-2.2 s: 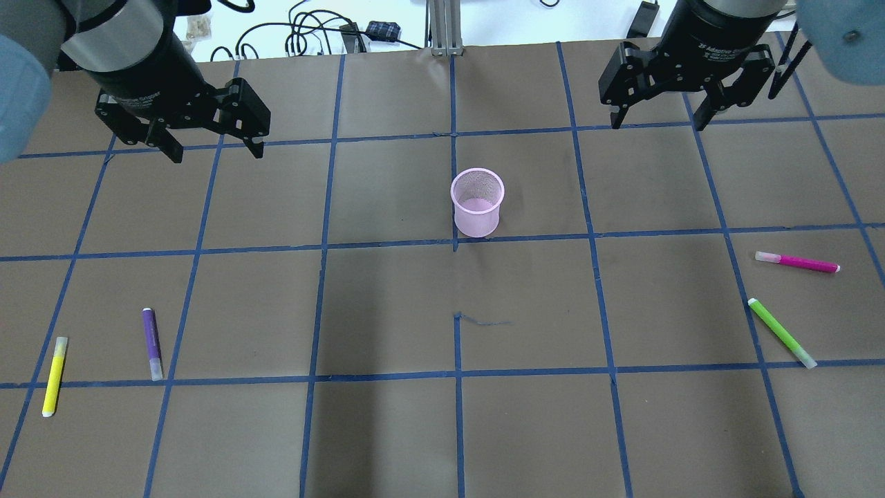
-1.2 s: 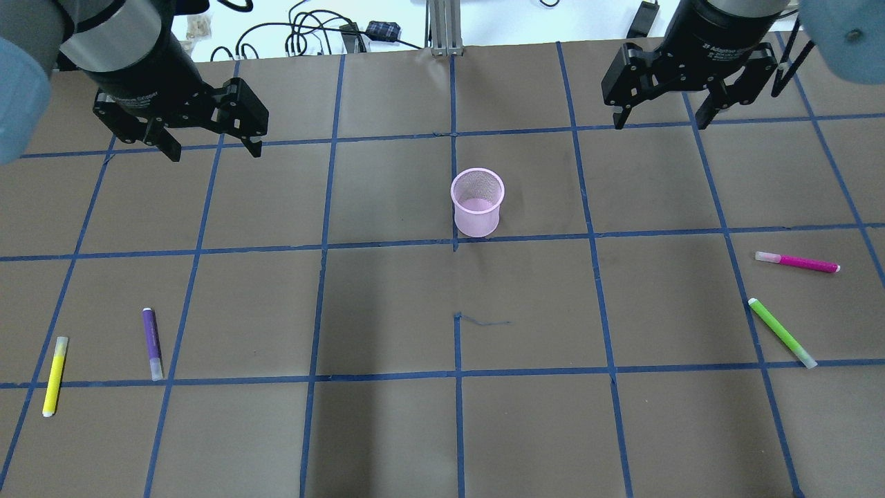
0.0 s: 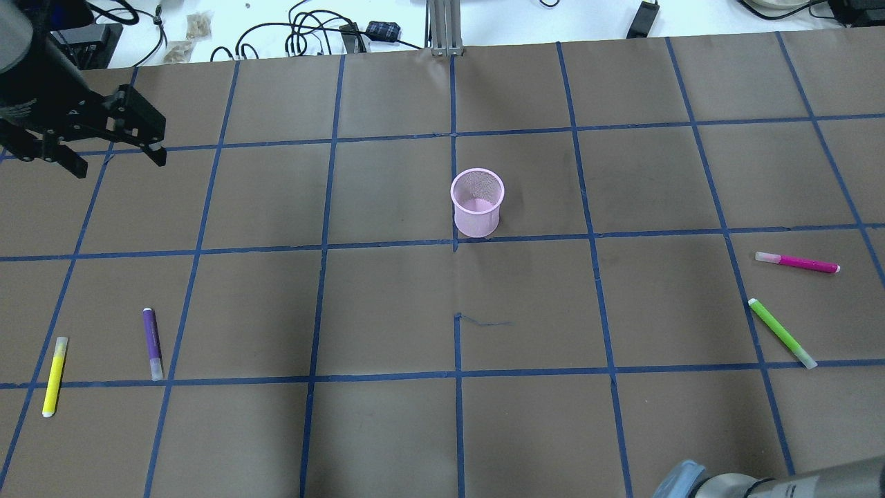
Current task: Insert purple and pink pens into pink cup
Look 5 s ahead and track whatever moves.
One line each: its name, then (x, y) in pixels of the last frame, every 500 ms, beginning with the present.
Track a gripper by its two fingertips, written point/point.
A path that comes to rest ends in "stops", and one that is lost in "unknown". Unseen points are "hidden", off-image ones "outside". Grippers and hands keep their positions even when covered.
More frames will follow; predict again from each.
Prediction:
pink pen: (798, 263) (798, 263) (798, 263) (798, 263) (798, 263) (798, 263) (801, 266) (782, 232) (764, 198) (713, 169) (573, 159)
robot's left gripper: (97, 165)/(171, 156) (70, 234)/(131, 209) (91, 278)/(143, 250) (105, 297)/(154, 274) (110, 313)/(156, 289) (124, 322)/(164, 299) (137, 324)/(171, 304) (144, 325)/(168, 311) (152, 322)/(163, 316) (149, 316)/(156, 311) (144, 309)/(152, 304)
robot's right gripper: outside outside outside/(880, 205) (863, 268)/(849, 226) (852, 277)/(836, 234) (842, 280)/(827, 241) (831, 268)/(826, 255) (847, 259)/(843, 250) (865, 206)/(860, 197) (751, 161)/(750, 152) (595, 156)/(597, 148)

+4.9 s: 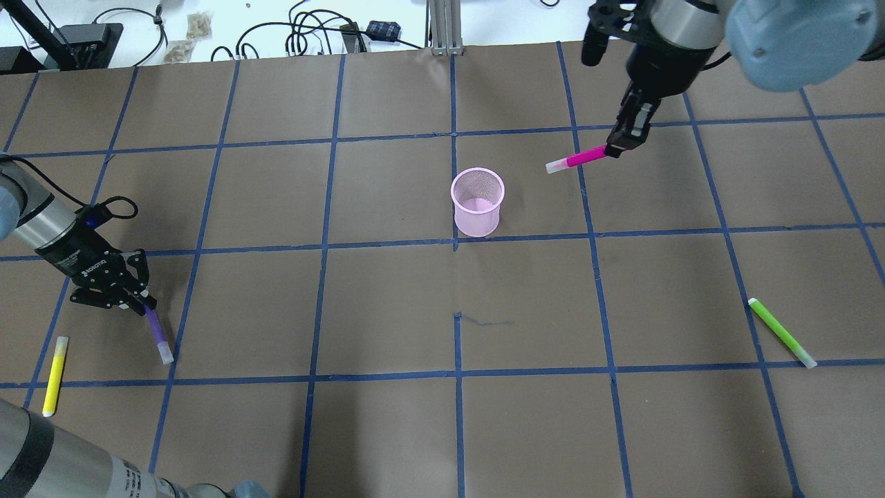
pink pen: (586, 158) (519, 168) (524, 177) (511, 175) (494, 188) (483, 195) stops
purple pen: (155, 328) (151, 320) (151, 310) (151, 305) (145, 296) (147, 274) (182, 232) (277, 207) (373, 182) (432, 169) (449, 167)
robot's left gripper: (144, 310)/(152, 305) (139, 301)/(147, 296) (138, 288)/(146, 283) (138, 284)/(147, 279) (132, 274)/(141, 270) (129, 250)/(138, 246) (162, 207)/(171, 203) (296, 146)/(306, 140) (382, 146)/(391, 140) (413, 148)/(421, 142) (426, 145)/(434, 138)
robot's right gripper: (614, 155)/(616, 146) (531, 173)/(534, 165) (539, 177)/(542, 168) (521, 177)/(524, 168) (507, 190)/(511, 182) (501, 193)/(515, 161) (538, 130)/(568, 87) (619, 115)/(682, 92) (624, 141)/(697, 132) (624, 125)/(698, 117) (622, 125)/(696, 118)

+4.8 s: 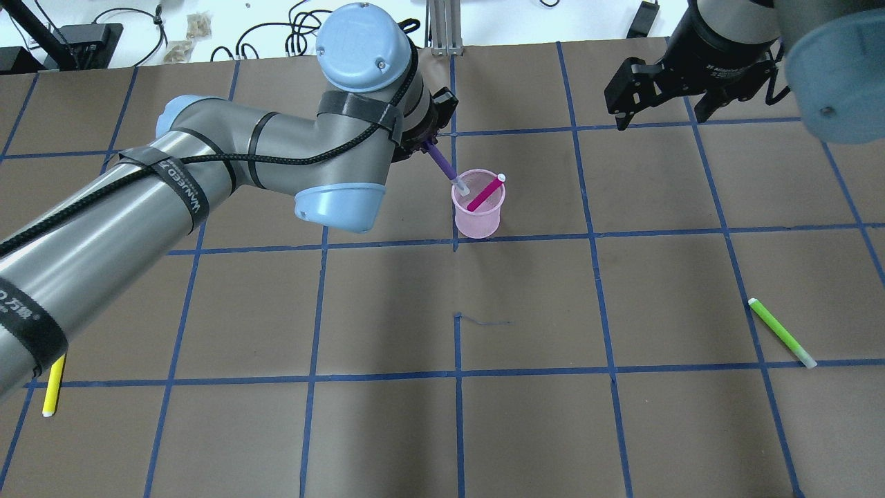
purple pen: (447, 167) (452, 166) (459, 174) (466, 183) (469, 188) stops
robot's left gripper: (423, 147)/(431, 140) (429, 146)/(437, 139) (440, 154)/(448, 148) (445, 163)/(453, 157) (444, 168)/(452, 161) (430, 170)/(452, 153) (390, 156)/(435, 128) (292, 157)/(349, 136) (196, 165)/(270, 158) (190, 155)/(262, 155) (195, 137)/(265, 137)

